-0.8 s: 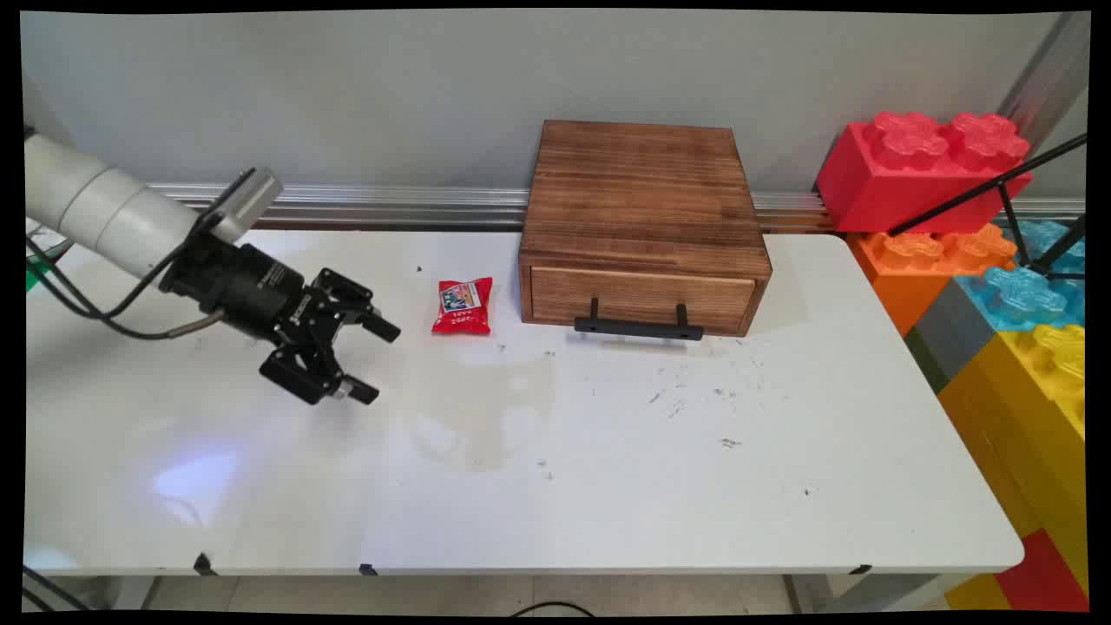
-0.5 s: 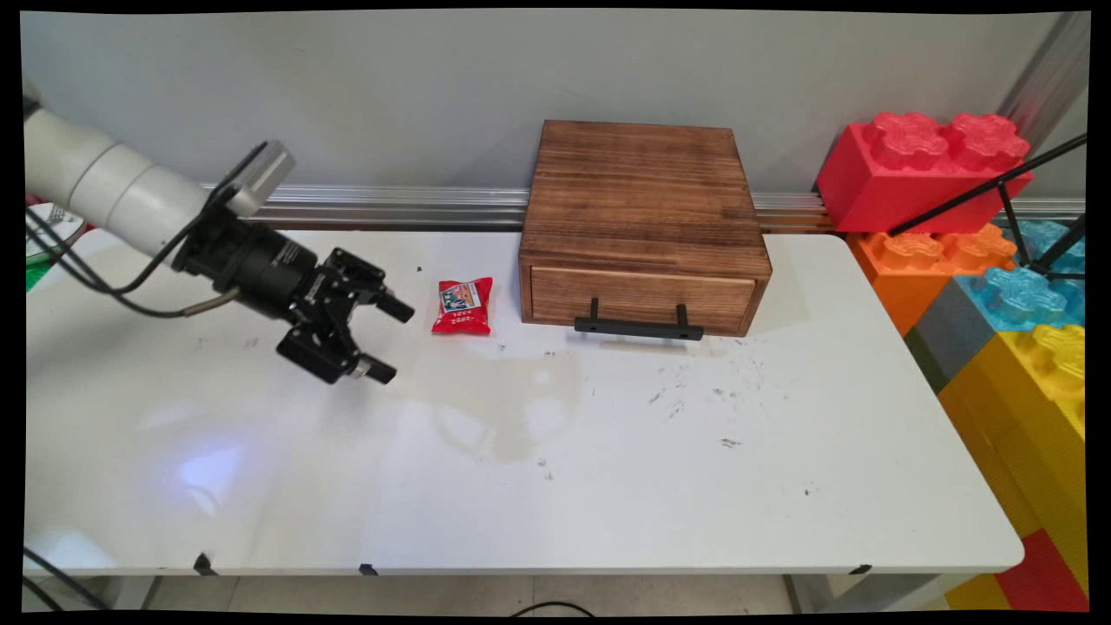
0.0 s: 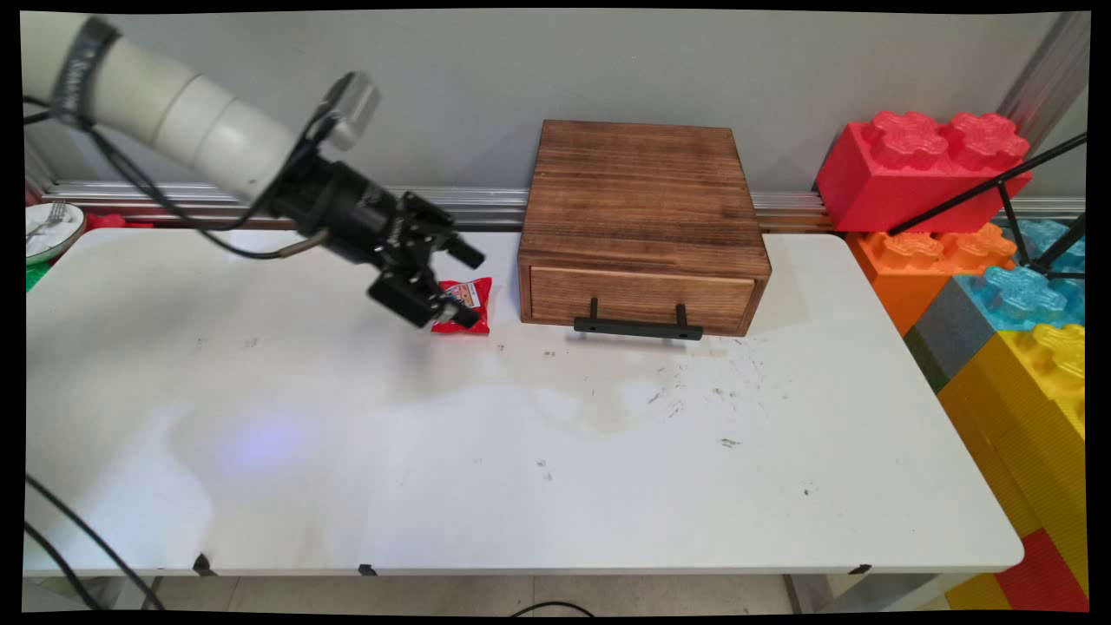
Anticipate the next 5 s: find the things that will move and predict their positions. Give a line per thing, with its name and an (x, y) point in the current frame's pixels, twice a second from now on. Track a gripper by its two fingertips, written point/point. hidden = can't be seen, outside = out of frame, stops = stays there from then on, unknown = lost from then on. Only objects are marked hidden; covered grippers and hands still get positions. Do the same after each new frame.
wooden drawer with black handle: (641, 288) (641, 288) (641, 288) (641, 288) (641, 288) (641, 288) (641, 288) (642, 294) (644, 305) (645, 317) (647, 331)
robot gripper: (479, 262)/(472, 321) (530, 266)/(529, 328) (572, 273)/(574, 336) (601, 285)/(603, 346) (618, 297)/(623, 358) (627, 308)/(631, 366) (631, 318)/(635, 376) (633, 329)/(638, 391) (630, 350)/(633, 414) (626, 372)/(625, 438) (622, 396)/(617, 465)

